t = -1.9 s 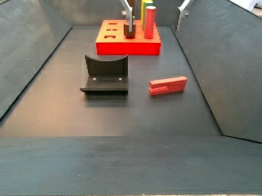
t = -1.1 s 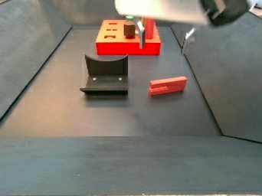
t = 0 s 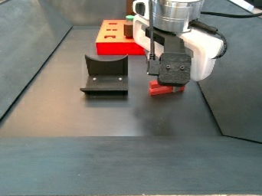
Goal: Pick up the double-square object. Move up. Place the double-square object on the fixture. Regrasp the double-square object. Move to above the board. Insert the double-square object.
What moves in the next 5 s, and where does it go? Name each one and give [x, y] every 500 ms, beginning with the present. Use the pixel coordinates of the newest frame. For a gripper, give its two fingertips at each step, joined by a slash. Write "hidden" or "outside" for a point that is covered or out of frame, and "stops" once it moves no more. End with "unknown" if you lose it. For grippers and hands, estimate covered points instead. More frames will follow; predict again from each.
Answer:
red slotted double-square block: [168, 86] hidden [168, 86] [166, 84] [166, 81] [165, 71] [168, 56] [169, 42] [164, 31] [156, 24] [141, 25]
gripper: [151, 73]/[174, 89] [153, 79]/[171, 97] [154, 85]/[165, 96] [156, 84]/[163, 93] [156, 83]/[163, 91] [157, 75]/[164, 83] [158, 61]/[166, 68] [161, 43]/[170, 50] [161, 27]/[171, 33] [142, 30]/[155, 35] [130, 32]/[144, 35]

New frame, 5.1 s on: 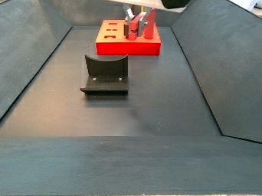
red slotted double-square block: [138, 25] [122, 19] [107, 18] [103, 24] [104, 43] hidden hidden [104, 69] stops
gripper: [128, 32]/[142, 35] [114, 29]/[129, 30] [99, 26]/[116, 27] [95, 26]/[112, 26] [99, 52]/[113, 51] [99, 75]/[113, 74] [93, 79]/[117, 78] [86, 66]/[118, 65] [83, 44]/[117, 44] [84, 13]/[119, 12] [86, 7]/[120, 5]

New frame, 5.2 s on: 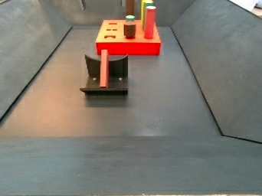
red slotted double-square block: [104, 69] [104, 69] [104, 69] [104, 69] [104, 69] [104, 69] [104, 69] [104, 69] [105, 69] [106, 63] [102, 46]
gripper: [86, 7]/[120, 5] [86, 8]/[120, 6] [86, 7]/[122, 6] [86, 6]/[123, 5] [87, 5]/[124, 3] [88, 15]/[124, 12] [92, 39]/[125, 36] [93, 59]/[124, 56] [93, 67]/[122, 65] [100, 64]/[114, 63] [96, 44]/[111, 44]

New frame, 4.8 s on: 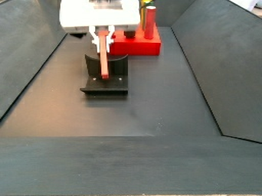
red slotted double-square block: [104, 55] [99, 32] [96, 12] [95, 0] hidden hidden hidden hidden hidden hidden hidden
gripper: [98, 53]/[112, 53] [93, 31]/[109, 32] [89, 3]/[107, 4] outside outside outside outside outside outside outside outside

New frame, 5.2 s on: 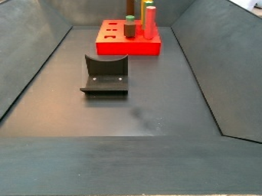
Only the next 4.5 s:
red slotted double-square block: hidden hidden hidden [116, 2] [115, 4] [115, 7] [114, 12] [111, 17] stops
gripper: outside outside outside outside outside [114, 2]/[120, 6] [113, 5]/[116, 10] [109, 11]/[110, 16] [111, 13]/[110, 19] [111, 13]/[110, 18]

